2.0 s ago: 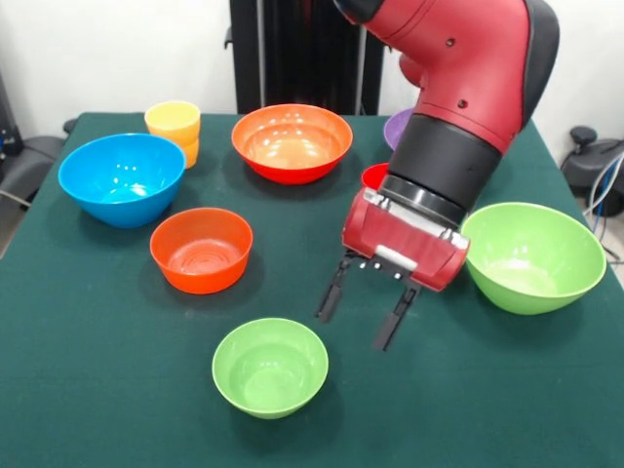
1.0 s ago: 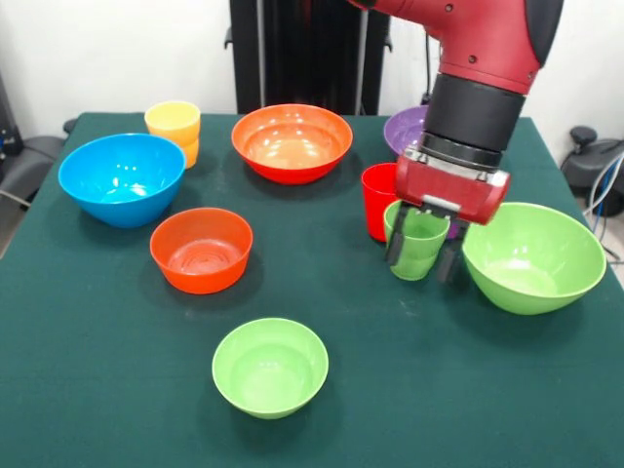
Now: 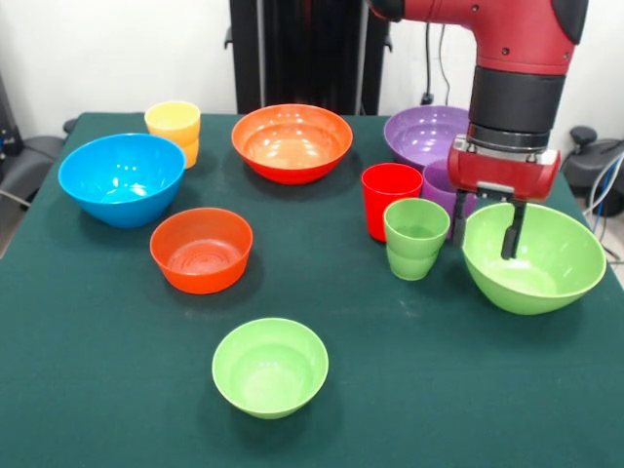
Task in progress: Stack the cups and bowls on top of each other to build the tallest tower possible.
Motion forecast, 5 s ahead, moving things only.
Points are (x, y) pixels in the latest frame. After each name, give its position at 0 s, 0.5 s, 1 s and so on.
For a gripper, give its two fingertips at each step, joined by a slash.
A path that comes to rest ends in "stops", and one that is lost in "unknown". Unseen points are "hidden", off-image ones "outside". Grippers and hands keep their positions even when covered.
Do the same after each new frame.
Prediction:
large green bowl: (532, 257) (532, 257) (532, 257) (532, 258) (534, 260) (549, 269) (552, 283) (497, 277) (456, 264) (459, 228) (537, 167)
green cup: (415, 238) (415, 238) (413, 237) (409, 236) (408, 236) (408, 236) (408, 236) (400, 235) (382, 234) (358, 233) (336, 241)
red cup: (391, 201) (391, 201) (390, 200) (388, 200) (387, 200) (387, 200) (387, 200) (387, 200) (387, 200) (380, 201) (376, 202)
gripper: (503, 257)/(464, 248) (507, 251)/(468, 242) (496, 264)/(459, 256) (482, 286)/(447, 277) (485, 286)/(450, 278) (495, 273)/(484, 271) (498, 277)/(498, 277) (429, 278)/(429, 278) (397, 276)/(397, 276) (398, 252)/(398, 252) (475, 204)/(475, 204)

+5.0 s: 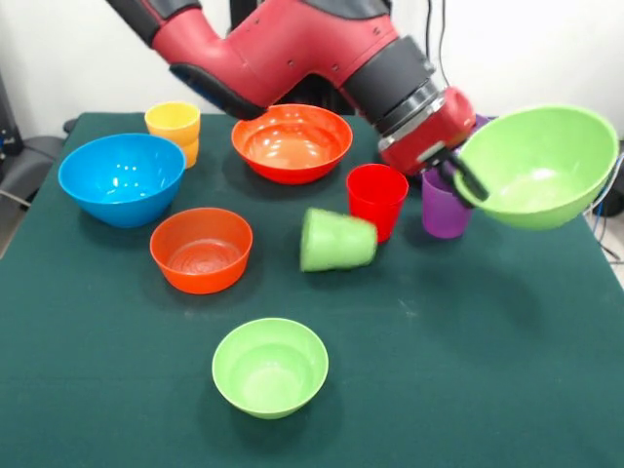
large green bowl: (537, 167) (564, 131) (565, 122) (528, 126) (480, 148) (425, 180) (328, 207) (207, 227) (145, 242) (152, 250) (185, 257)
green cup: (336, 241) (322, 255) (323, 271) stops
gripper: (480, 199)/(480, 199) (514, 163)/(514, 163) (512, 152)/(512, 152) (472, 153)/(472, 153) (409, 178)/(409, 178) (370, 210)/(370, 210) (263, 229)/(263, 229) (138, 244)/(138, 244) (73, 261)/(73, 261) (82, 264)/(82, 264) (117, 272)/(117, 272)

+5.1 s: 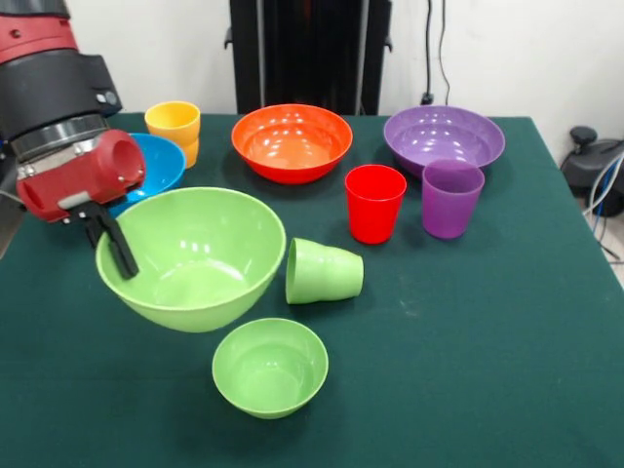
large green bowl: (191, 258) (223, 262) (255, 266) (310, 271) (343, 276) (347, 283) (317, 288) (265, 299) (247, 327) (250, 344) (263, 345)
gripper: (123, 274)/(123, 274) (153, 278)/(153, 278) (188, 284)/(188, 284) (242, 293)/(242, 293) (280, 298)/(280, 298) (286, 310)/(286, 310) (257, 310)/(257, 310) (204, 320)/(204, 320) (182, 347)/(182, 347) (196, 357)/(196, 357) (210, 357)/(210, 357)

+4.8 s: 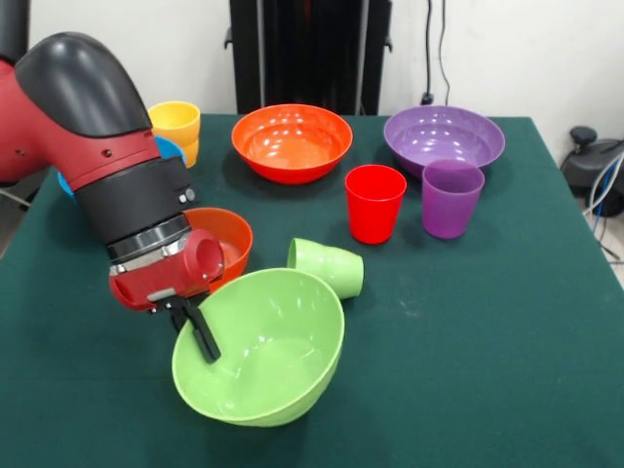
large green bowl: (258, 346) (267, 346) (270, 351) (276, 360) (278, 363) (271, 361) (272, 362) (273, 362) (273, 362) (267, 358) (236, 341)
small green bowl: (268, 375) (270, 376) (271, 380) (275, 389) (277, 394) (273, 393) (274, 394) (274, 394) (274, 394) (271, 392) (255, 381)
gripper: (208, 358)/(208, 358) (210, 359)/(210, 359) (211, 362)/(211, 362) (217, 367)/(217, 367) (215, 368)/(215, 368) (208, 365)/(208, 365) (209, 363)/(209, 363) (211, 361)/(211, 361) (211, 358)/(211, 358) (210, 357)/(210, 357) (207, 348)/(168, 347)

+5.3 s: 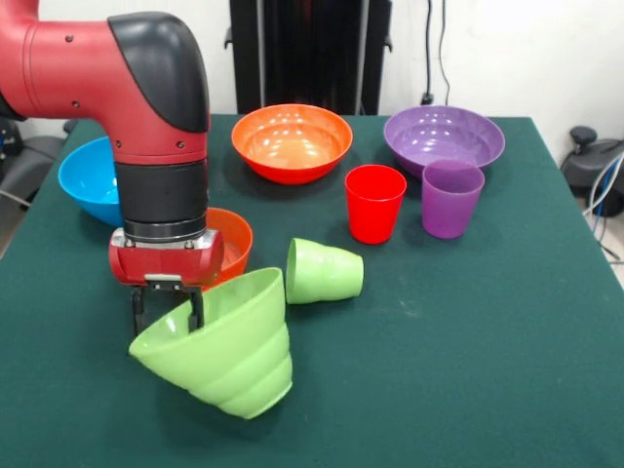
large green bowl: (215, 330) (239, 296) (239, 296) (239, 296) (239, 296) (250, 302) (300, 296) (326, 314) (267, 313) (220, 321) (198, 341)
small green bowl: (243, 371) (268, 341) (268, 341) (268, 341) (268, 341) (271, 345) (285, 346) (293, 352) (268, 353) (252, 355) (250, 361)
green cup: (323, 272) (325, 272) (325, 272) (325, 272) (325, 272) (331, 275) (367, 279) (371, 284) (373, 284) (372, 281) (364, 275)
gripper: (195, 342)/(156, 341) (191, 331)/(152, 330) (185, 317)/(146, 315) (183, 313)/(144, 311) (198, 300)/(159, 298) (264, 303)/(225, 303) (331, 325)/(293, 322) (371, 352)/(332, 345) (315, 332)/(275, 322) (144, 274)/(111, 260) (84, 245)/(52, 229)

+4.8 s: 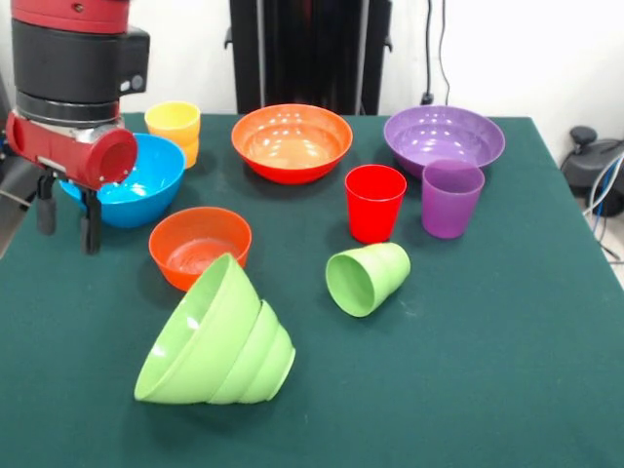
large green bowl: (202, 334) (194, 350) (192, 364) stops
small green bowl: (251, 356) (249, 368) (249, 377) stops
green cup: (368, 278) (358, 271) (350, 263) (346, 258) stops
gripper: (86, 250)/(55, 235) (90, 246)/(56, 229) (114, 250)/(79, 235) (142, 249)/(106, 235) (199, 255)/(160, 244) (287, 253)/(241, 244) (354, 257)/(305, 250) (363, 255)/(312, 250) (310, 241)/(262, 238) (298, 256)/(250, 252) (324, 276)/(275, 274)

